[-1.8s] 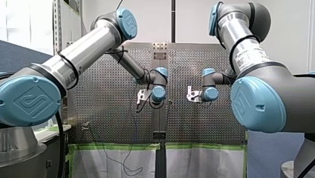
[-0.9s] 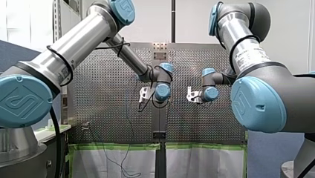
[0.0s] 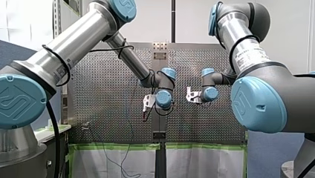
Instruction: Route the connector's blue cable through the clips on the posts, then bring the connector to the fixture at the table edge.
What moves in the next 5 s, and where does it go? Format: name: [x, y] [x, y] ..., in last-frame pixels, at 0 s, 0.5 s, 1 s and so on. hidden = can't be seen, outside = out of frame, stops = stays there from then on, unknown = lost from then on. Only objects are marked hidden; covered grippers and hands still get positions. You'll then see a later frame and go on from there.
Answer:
thin blue cable: [132, 130] [132, 130] [132, 130] [132, 130] [132, 130] [133, 129] [133, 128] [132, 128] [135, 123] [137, 117] [138, 115]
robot's left gripper: [167, 106] [168, 104] [168, 104] [168, 97] [168, 88] [164, 83] [157, 80] [150, 77] [144, 81] [135, 88] [128, 99]
robot's right gripper: [197, 100] [197, 100] [197, 100] [197, 101] [198, 102] [202, 103] [202, 98] [200, 90] [210, 78] [219, 63] [224, 59]

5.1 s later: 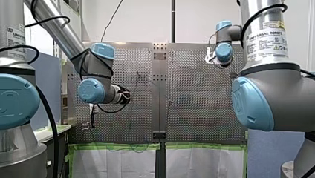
robot's left gripper: [128, 97] [130, 96] [130, 91] [133, 89] stops
robot's right gripper: [225, 62] [232, 73] [235, 70] [234, 71] [236, 72] [235, 76] [233, 74] [237, 74] [235, 75] stops

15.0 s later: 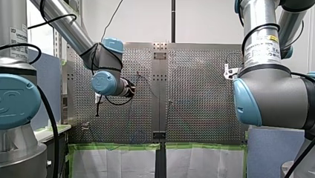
robot's left gripper: [132, 91] [132, 91] [132, 91] [133, 89] [132, 90] [132, 92] [132, 99] [131, 97] [131, 95] [126, 96] [126, 96]
robot's right gripper: [236, 75] [239, 75] [242, 77] [240, 74] [232, 69] [223, 79] [214, 87] [205, 87] [195, 90] [182, 93] [175, 92]

